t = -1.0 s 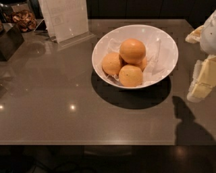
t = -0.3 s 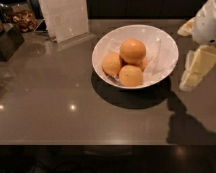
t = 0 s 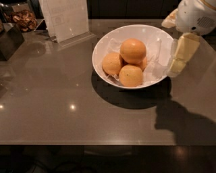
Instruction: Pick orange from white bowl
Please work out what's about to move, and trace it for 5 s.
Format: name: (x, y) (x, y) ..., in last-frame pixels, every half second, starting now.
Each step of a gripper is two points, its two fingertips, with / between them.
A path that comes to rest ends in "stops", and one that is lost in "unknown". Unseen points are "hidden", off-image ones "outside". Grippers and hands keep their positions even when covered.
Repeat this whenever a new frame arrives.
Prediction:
orange: (133, 51) (133, 51) (133, 51) (133, 51) (133, 51) (133, 51) (132, 51) (132, 51) (131, 50) (139, 48) (152, 50)
robot gripper with yellow fingers: (171, 75)/(164, 25) (151, 65)/(144, 22) (133, 66)/(127, 32) (133, 68)/(128, 33) (134, 75)/(131, 42) (133, 75)/(131, 42) (133, 74)/(131, 44) (132, 72)/(130, 44) (129, 64)/(128, 42) (134, 63)/(134, 39) (146, 66)/(146, 40)

